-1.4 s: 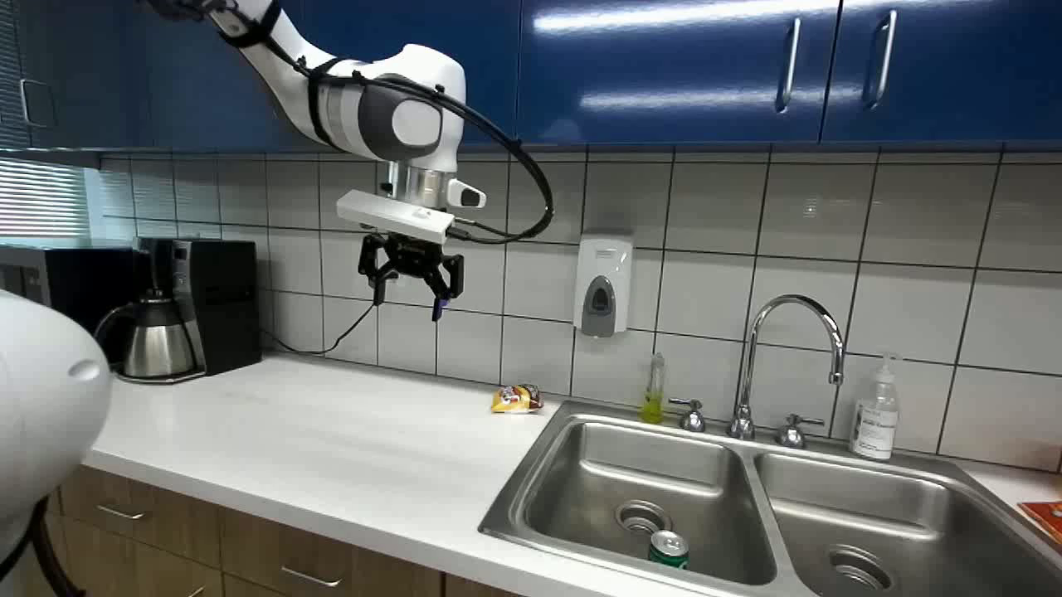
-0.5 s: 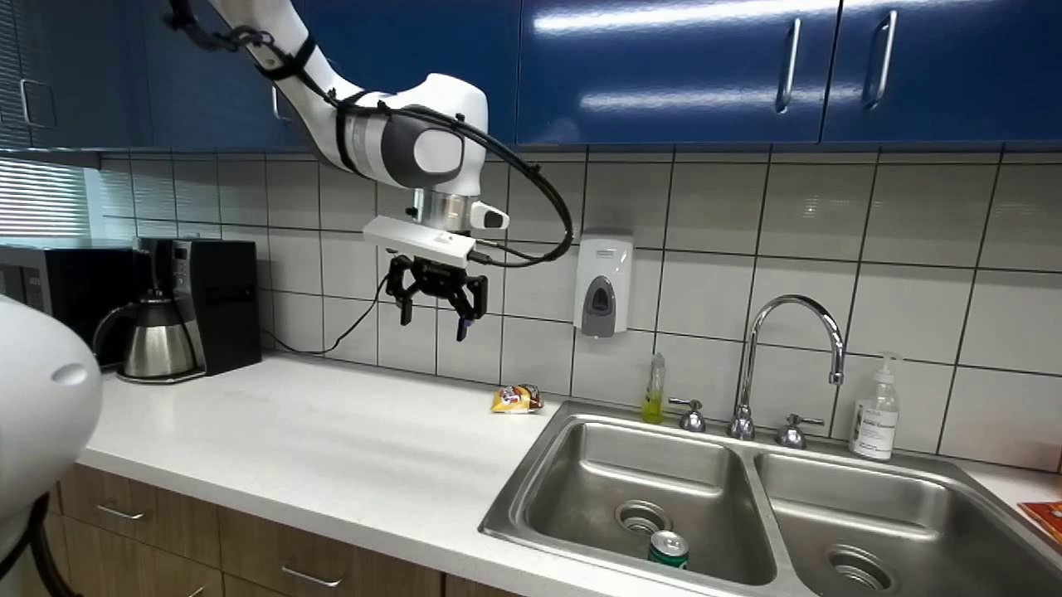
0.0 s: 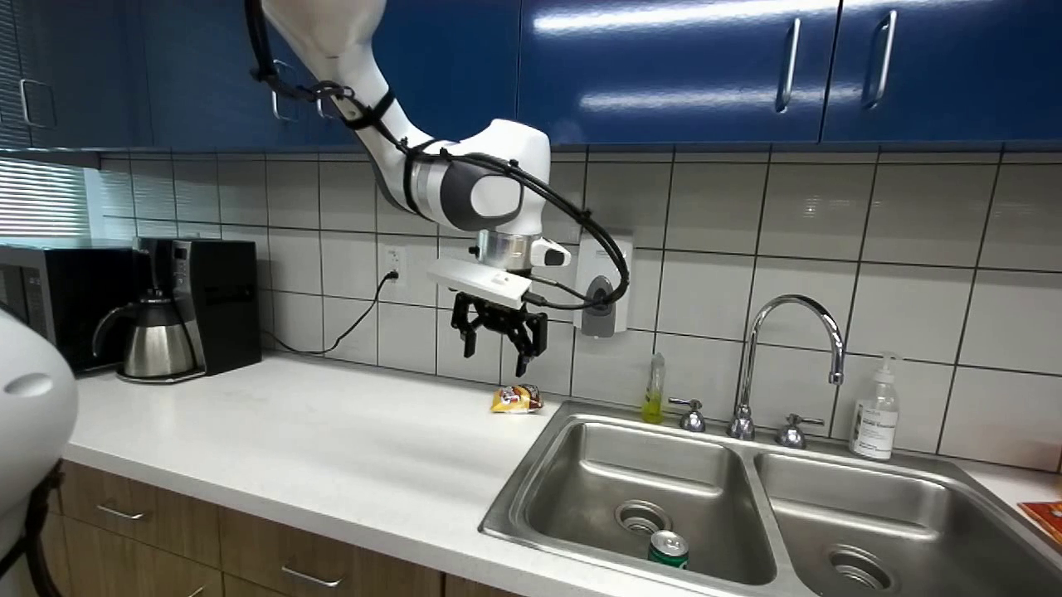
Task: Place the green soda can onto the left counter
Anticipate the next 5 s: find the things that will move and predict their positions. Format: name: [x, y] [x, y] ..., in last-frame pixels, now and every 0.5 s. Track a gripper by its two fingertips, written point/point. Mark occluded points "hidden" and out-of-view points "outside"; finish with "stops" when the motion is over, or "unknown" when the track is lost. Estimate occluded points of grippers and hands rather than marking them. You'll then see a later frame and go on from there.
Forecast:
gripper: [519, 373]/[470, 357] [576, 395]/[527, 376] [632, 429]/[580, 408] [663, 464]/[609, 440] [662, 495]/[610, 469] [672, 524]/[620, 494] [692, 553]/[638, 519] [704, 557]/[651, 523] [703, 558]/[651, 526] [700, 558]/[649, 528] [696, 567]/[645, 536]

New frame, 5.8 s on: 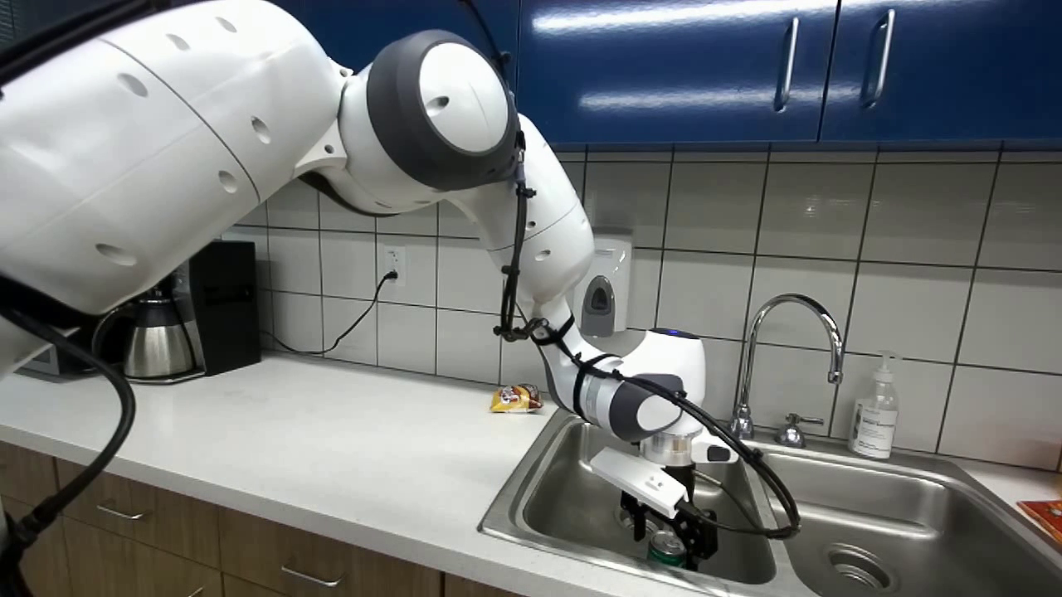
green soda can: [667, 567] [666, 567] [662, 565] [656, 553] [650, 516] [613, 485] [576, 454] [537, 424] [483, 421] [445, 431] [437, 441]
gripper: [690, 572]/[640, 542] [691, 573]/[641, 543] [682, 572]/[648, 552] [676, 562]/[643, 543] [667, 513]/[636, 498] [656, 463]/[625, 451] [613, 431]/[583, 421] [556, 419]/[526, 409] [503, 417]/[473, 410] [463, 423]/[432, 418] [455, 432]/[423, 427]

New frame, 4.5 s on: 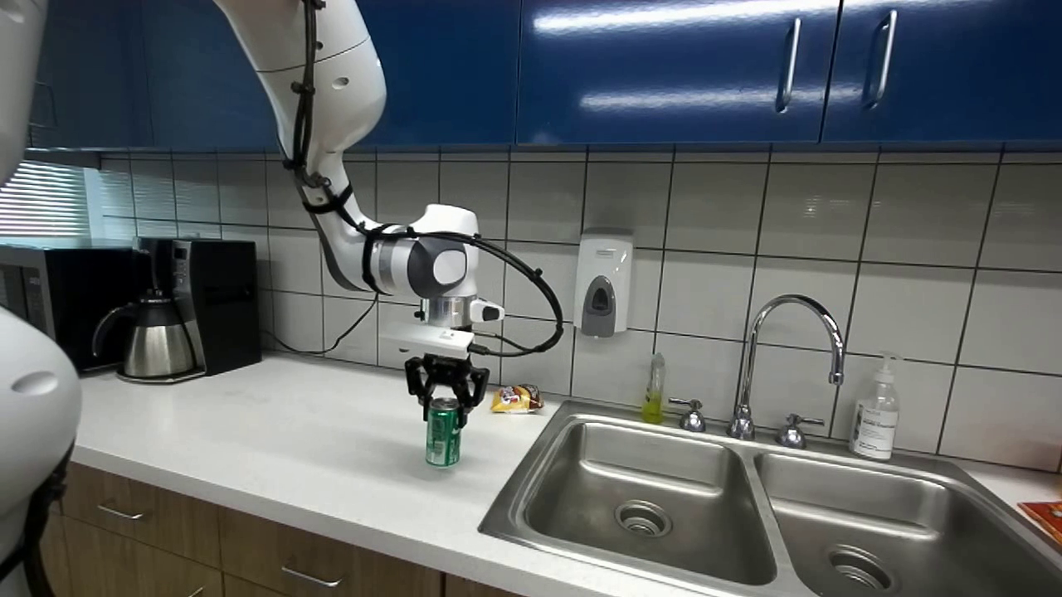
green soda can: [443, 431] [437, 442] [434, 449] stops
gripper: [462, 424]/[430, 419] [455, 433]/[423, 428] [452, 442]/[419, 437] [451, 446]/[418, 441] [451, 447]/[418, 442] [454, 445]/[421, 441] [457, 444]/[424, 440] [465, 454]/[416, 449] [470, 431]/[421, 427] [472, 411]/[422, 407] [465, 394]/[413, 390]

